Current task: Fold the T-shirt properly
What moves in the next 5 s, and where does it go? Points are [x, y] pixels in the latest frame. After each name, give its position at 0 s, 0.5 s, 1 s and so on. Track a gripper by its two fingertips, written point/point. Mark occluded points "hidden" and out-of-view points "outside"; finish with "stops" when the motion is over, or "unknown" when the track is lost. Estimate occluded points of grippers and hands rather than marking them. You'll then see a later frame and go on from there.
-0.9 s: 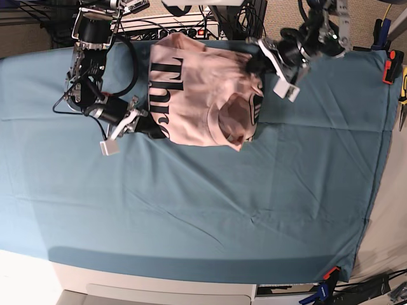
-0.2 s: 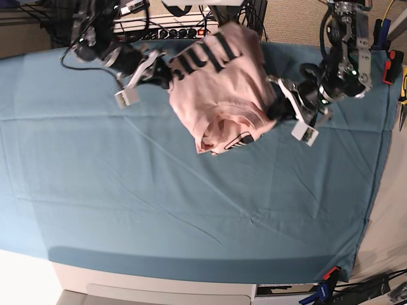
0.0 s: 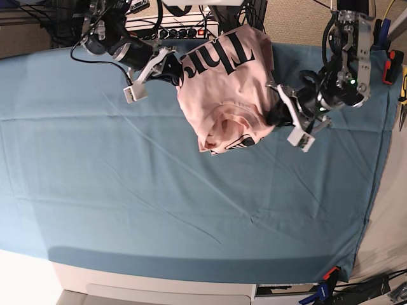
pink T-shirt with black lettering: [226, 90] [230, 100] [228, 109] [228, 108] stops
robot's left gripper: [271, 125]/[269, 123] [252, 147]/[250, 146] [262, 160]/[260, 158] [288, 175]/[273, 163] [356, 142]/[341, 133] [353, 52]/[344, 48] [346, 63]/[338, 60] [344, 62]/[336, 59] [344, 62]/[336, 59] [343, 54]/[337, 52] [350, 12]/[348, 11]
robot's right gripper: [192, 75]/[191, 75] [204, 71]/[203, 72] [201, 74]/[199, 75] [169, 95]/[160, 98] [74, 67]/[65, 67] [72, 30]/[64, 30] [157, 81]/[156, 81] [202, 87]/[202, 87] [197, 72]/[197, 72] [121, 63]/[121, 63] [62, 18]/[62, 18]

